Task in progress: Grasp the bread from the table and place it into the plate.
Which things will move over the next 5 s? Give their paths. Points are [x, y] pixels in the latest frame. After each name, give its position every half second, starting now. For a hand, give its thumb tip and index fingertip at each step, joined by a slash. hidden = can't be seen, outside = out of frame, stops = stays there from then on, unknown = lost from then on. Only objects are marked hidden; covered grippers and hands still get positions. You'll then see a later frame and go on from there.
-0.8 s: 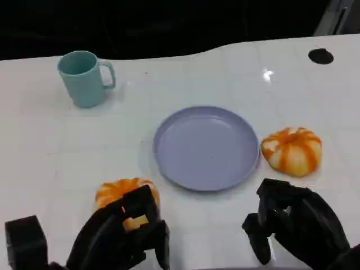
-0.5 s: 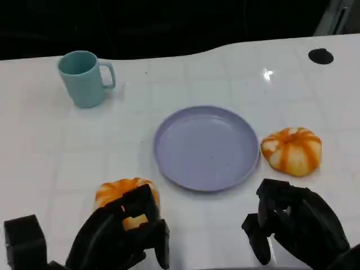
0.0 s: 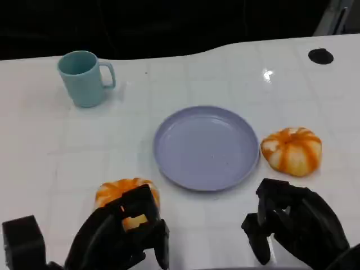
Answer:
orange-striped bread bun: [127, 206] [127, 206] [127, 206] [127, 206] [127, 206] [127, 206] [130, 202] [127, 197] [121, 178] [120, 149] [150, 127]
left black robot hand: [165, 268]/[157, 224] [156, 237]/[162, 182] [141, 223]/[157, 154] [125, 229]/[145, 156] [121, 230]/[143, 170] [117, 231]/[141, 185] [123, 227]/[143, 184] [123, 220]/[138, 181] [116, 200]/[130, 162] [115, 173]/[127, 134] [142, 152]/[154, 114]

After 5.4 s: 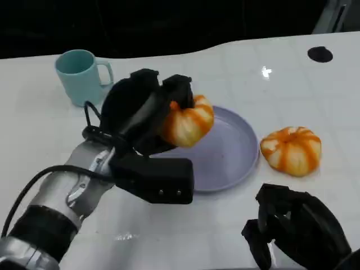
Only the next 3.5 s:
orange-striped bread bun: [184, 121] [196, 142] [199, 157] [200, 161] stops
left black robot hand: [176, 146]/[189, 107] [186, 161]/[204, 122] [182, 168]/[208, 122] [178, 164]/[200, 122] [184, 160]/[190, 140] [175, 199]/[170, 183] [172, 258]/[164, 213] [168, 266]/[158, 220]

